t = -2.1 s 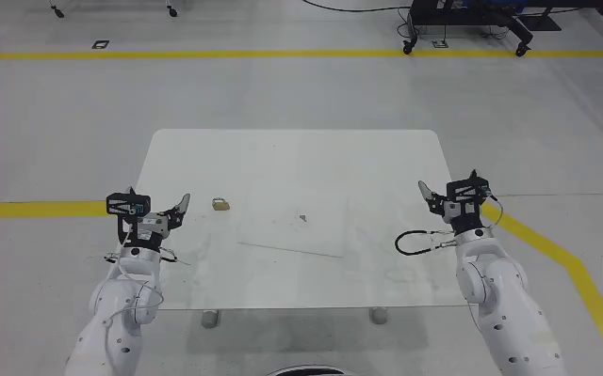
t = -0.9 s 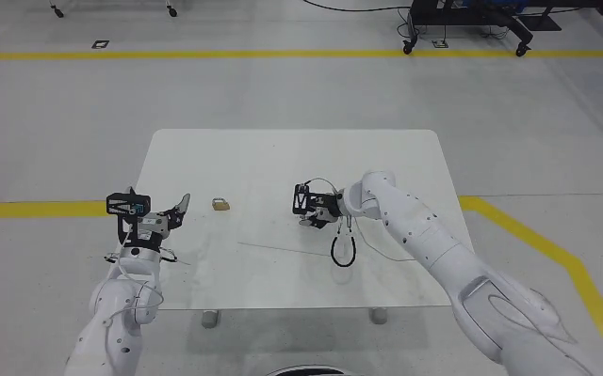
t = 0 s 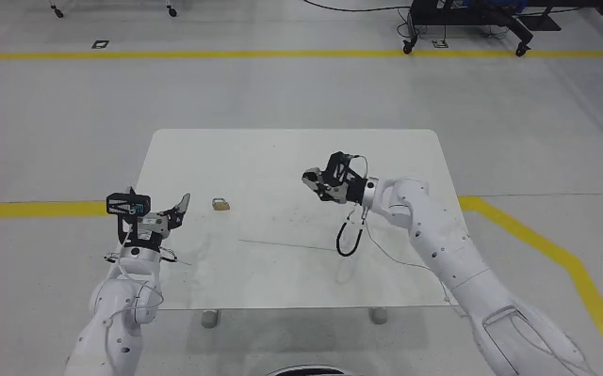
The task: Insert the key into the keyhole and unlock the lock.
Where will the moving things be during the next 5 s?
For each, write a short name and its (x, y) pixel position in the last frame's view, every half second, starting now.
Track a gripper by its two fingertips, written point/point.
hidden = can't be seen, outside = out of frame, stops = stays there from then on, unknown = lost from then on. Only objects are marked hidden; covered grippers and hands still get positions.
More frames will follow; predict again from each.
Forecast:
small metal key: (307, 179) (338, 175) (325, 164) (306, 162) (299, 165) (297, 164) (294, 164) (292, 164) (290, 166) (297, 162) (316, 151)
left gripper: (188, 194)/(131, 187) (188, 194)/(131, 187) (229, 205)/(216, 187) (267, 170)/(273, 180) (286, 161)/(287, 169) (291, 166)/(290, 169) (288, 166)/(287, 168) (285, 167)/(284, 169) (284, 169)/(283, 171) (268, 166)/(263, 165) (206, 172)/(183, 169)
right gripper: (302, 179)/(304, 176) (335, 176)/(337, 172) (323, 162)/(326, 163) (304, 158)/(307, 161) (297, 161)/(300, 164) (296, 160)/(299, 163) (297, 162)/(302, 157) (295, 163)/(301, 156) (293, 164)/(298, 160) (299, 160)/(304, 161) (319, 150)/(323, 153)

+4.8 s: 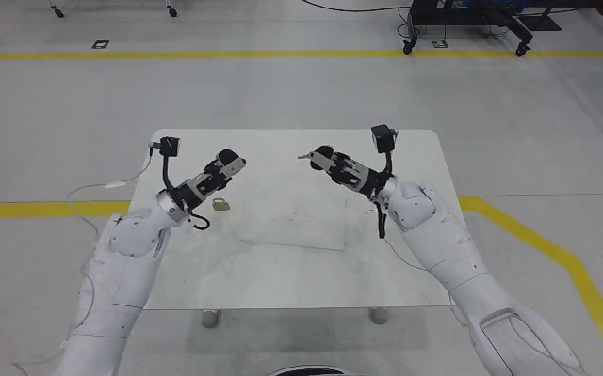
small metal key: (306, 156) (326, 147) (326, 147) (326, 147) (326, 147) (326, 147) (326, 147) (329, 144) (346, 130) (350, 121) (349, 126)
brass padlock: (220, 204) (220, 204) (221, 204) (221, 205) (222, 206) (223, 205) (223, 195) (242, 195) (267, 180) (276, 175) (285, 177)
left gripper: (245, 161)/(235, 155) (177, 186)/(140, 184) (216, 200)/(180, 191) (219, 201)/(195, 195) (222, 202)/(209, 199) (224, 199)/(219, 199) (225, 186)/(220, 186) (244, 185)/(240, 186) (269, 175)/(265, 178) (277, 170)/(275, 176) (288, 175)/(288, 180)
right gripper: (309, 154)/(314, 157) (329, 146)/(333, 149) (329, 146)/(333, 149) (329, 146)/(333, 149) (329, 146)/(333, 149) (329, 146)/(333, 149) (329, 146)/(333, 149) (332, 143)/(336, 146) (350, 129)/(353, 132) (355, 120)/(358, 124) (354, 127)/(357, 126)

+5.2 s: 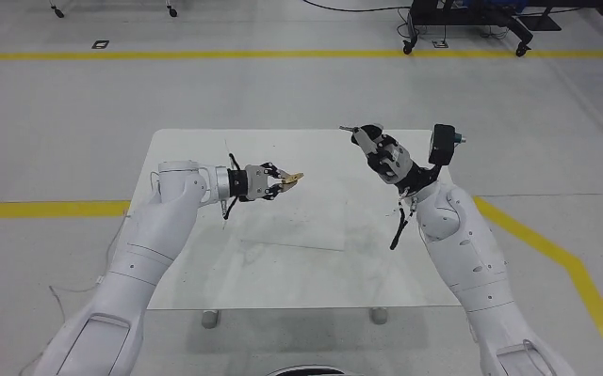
small metal key: (349, 129) (327, 160) (326, 183) (335, 180) (332, 179) (329, 178) (324, 174) (317, 164) (310, 154) (308, 156) (310, 168)
brass padlock: (289, 179) (295, 177) (312, 183) (315, 181) (315, 180) (314, 178) (311, 174) (305, 164) (299, 154) (296, 155) (298, 164)
left gripper: (294, 177)/(295, 182) (299, 175)/(301, 180) (317, 181)/(318, 186) (318, 179)/(319, 185) (318, 178)/(319, 183) (317, 177)/(318, 182) (314, 172)/(315, 178) (306, 162)/(307, 169) (298, 152)/(300, 160) (296, 151)/(297, 160) (299, 160)/(300, 169)
right gripper: (353, 131)/(357, 128) (330, 161)/(331, 158) (327, 184)/(327, 181) (336, 182)/(336, 179) (333, 181)/(333, 178) (330, 180)/(330, 177) (328, 181)/(329, 172) (328, 185)/(332, 159) (329, 189)/(335, 147) (324, 185)/(330, 147) (314, 174)/(316, 162)

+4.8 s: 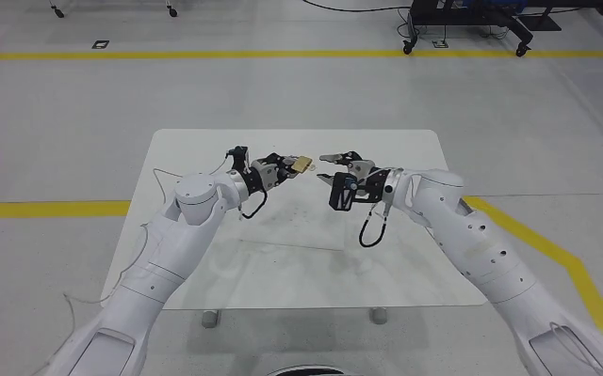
small metal key: (310, 166) (311, 169) (307, 167) (303, 164) (301, 163) (301, 164) (304, 162) (306, 160) (301, 167) (290, 202) (277, 218)
brass padlock: (298, 164) (299, 165) (296, 162) (293, 159) (291, 156) (292, 158) (293, 157) (292, 155) (289, 162) (282, 195) (271, 211)
left gripper: (299, 160)/(300, 168) (300, 161)/(301, 169) (297, 156)/(298, 165) (294, 152)/(296, 160) (291, 149)/(294, 157) (292, 150)/(295, 159) (291, 150)/(294, 159) (289, 150)/(292, 159) (286, 156)/(289, 164) (280, 190)/(278, 197) (286, 180)/(271, 207)
right gripper: (317, 175)/(319, 158) (311, 172)/(311, 168) (308, 173)/(310, 166) (305, 173)/(308, 163) (302, 173)/(306, 161) (300, 166)/(301, 164) (303, 163)/(305, 160) (307, 161)/(309, 157) (305, 173)/(323, 136) (315, 174)/(339, 123) (315, 174)/(339, 123)

